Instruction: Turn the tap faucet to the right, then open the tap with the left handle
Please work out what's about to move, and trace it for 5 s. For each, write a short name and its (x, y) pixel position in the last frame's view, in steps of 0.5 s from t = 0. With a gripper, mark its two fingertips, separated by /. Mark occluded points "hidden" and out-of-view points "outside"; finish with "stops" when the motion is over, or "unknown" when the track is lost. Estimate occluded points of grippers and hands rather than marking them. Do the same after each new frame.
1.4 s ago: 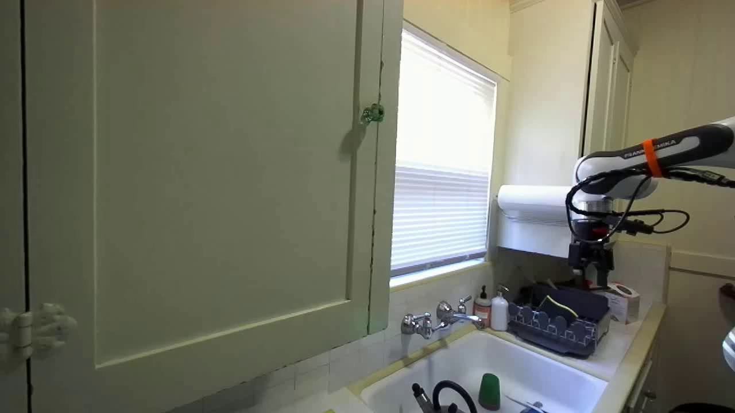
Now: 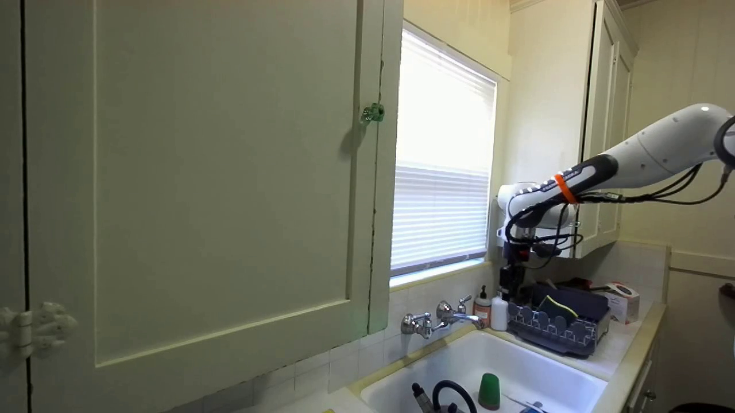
gripper: (514, 298)/(507, 301) (476, 306)/(475, 306) (472, 306)/(472, 306) (466, 310)/(466, 310) (468, 318)/(468, 318) (474, 323)/(474, 323) (477, 322)/(477, 322) (484, 318)/(484, 318) (475, 322)/(475, 322) (441, 311)/(441, 311) (424, 311)/(424, 311)

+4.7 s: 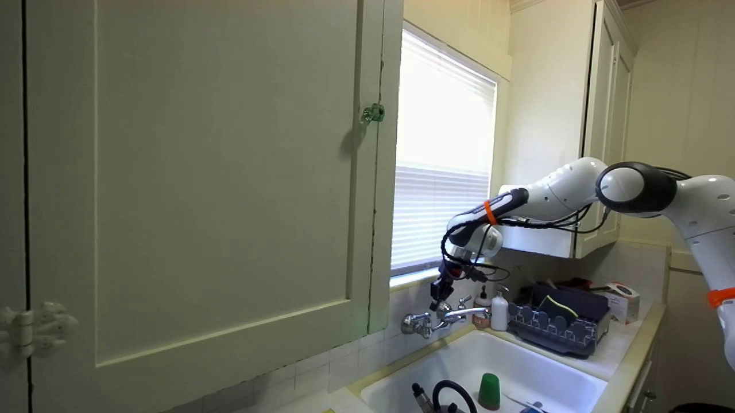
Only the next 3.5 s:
gripper: (434, 311)/(434, 311) (419, 311)/(419, 311) (412, 314)/(412, 314) (414, 317)/(414, 317) (424, 329)/(424, 329) (424, 309)/(424, 309) (475, 284)/(470, 283) (537, 248)/(523, 251)

